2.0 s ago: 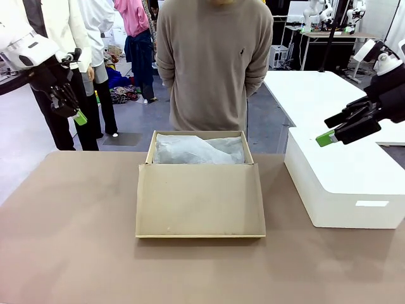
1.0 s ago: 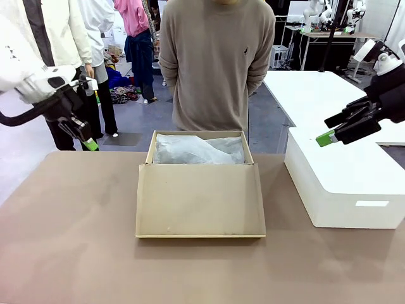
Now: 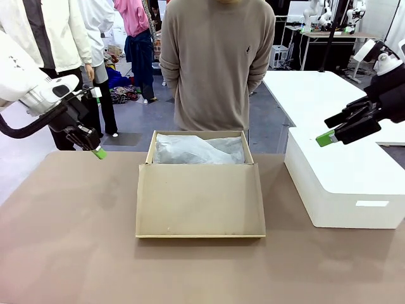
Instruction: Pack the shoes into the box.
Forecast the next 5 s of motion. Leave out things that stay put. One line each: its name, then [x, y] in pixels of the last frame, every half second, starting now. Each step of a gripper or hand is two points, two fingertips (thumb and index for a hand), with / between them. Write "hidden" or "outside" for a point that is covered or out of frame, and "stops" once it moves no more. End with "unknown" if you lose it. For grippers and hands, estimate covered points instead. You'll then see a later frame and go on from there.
robot's left gripper: [104, 157]/[104, 157] [107, 165]/[106, 165] [115, 173]/[115, 173] [123, 185]/[123, 185] [132, 190]/[132, 190] [136, 193]/[136, 193] [141, 193]/[141, 193] [145, 193]/[145, 193] [149, 193]/[149, 193] [150, 191]/[150, 191] [150, 187]/[150, 187]

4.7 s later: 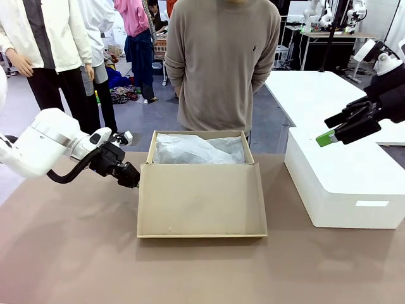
tan cardboard shoebox: [202, 184] [204, 179] [205, 167] [202, 148] [201, 155] [201, 161] stops
robot's left gripper: [150, 190]/[150, 190] [151, 183]/[151, 183] [149, 173]/[149, 173] [151, 154]/[151, 154] [153, 147]/[153, 147] [149, 140]/[149, 140] [151, 139]/[151, 139] [151, 139]/[151, 139] [148, 137]/[148, 137] [127, 147]/[125, 147] [110, 155]/[102, 151]

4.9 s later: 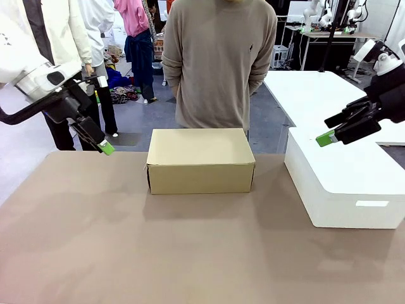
robot's left gripper: [112, 153]/[106, 151] [108, 160]/[97, 152] [105, 156]/[91, 148] stops
robot's right gripper: [326, 126]/[318, 142] [315, 128]/[309, 140] [284, 113]/[281, 116] [259, 116]/[259, 116] [250, 118]/[250, 118] [251, 117]/[251, 117] [233, 115]/[233, 115] [217, 122]/[216, 122] [210, 132]/[210, 132] [210, 142]/[210, 142] [209, 137]/[209, 137]

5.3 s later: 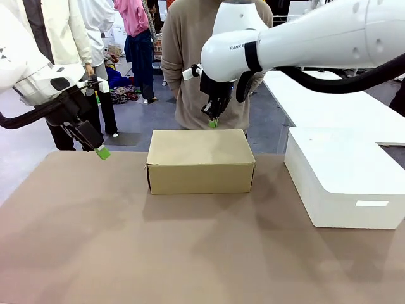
tan cardboard shoebox: [201, 162] [201, 162] [201, 162] [201, 162] [201, 162] [201, 162] [201, 162] [201, 157] [206, 130] [274, 71] [323, 70]
hand on the left: outside outside outside outside [160, 140]/[158, 148] [150, 130]/[150, 138] [142, 151]/[142, 162] [154, 133]/[148, 152] [154, 107]/[147, 123] [227, 52]/[234, 81] [302, 58]/[314, 79]
hand on the right: outside outside outside outside [251, 143]/[254, 148] [254, 128]/[253, 138] [251, 137]/[254, 154] [245, 133]/[255, 150] [250, 103]/[261, 115] [288, 44]/[301, 47] [306, 47]/[320, 48]
robot's right gripper: [211, 127]/[211, 127] [219, 128]/[219, 128] [218, 129]/[218, 129] [224, 122]/[224, 122] [267, 137]/[264, 140] [300, 145]/[289, 157] [313, 153]/[296, 171] stops

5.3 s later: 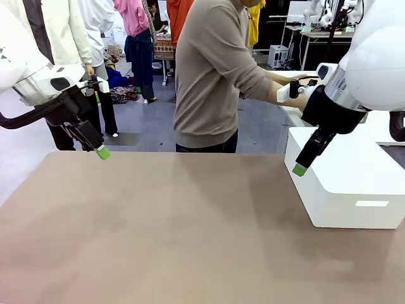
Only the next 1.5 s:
hand on the left: [308, 91]/[319, 103] [308, 90]/[318, 102] [268, 70]/[266, 79] [196, 121]/[194, 127]
hand on the right: [308, 75]/[323, 80] [313, 70]/[325, 76] [324, 48]/[332, 56] [332, 42]/[338, 49]

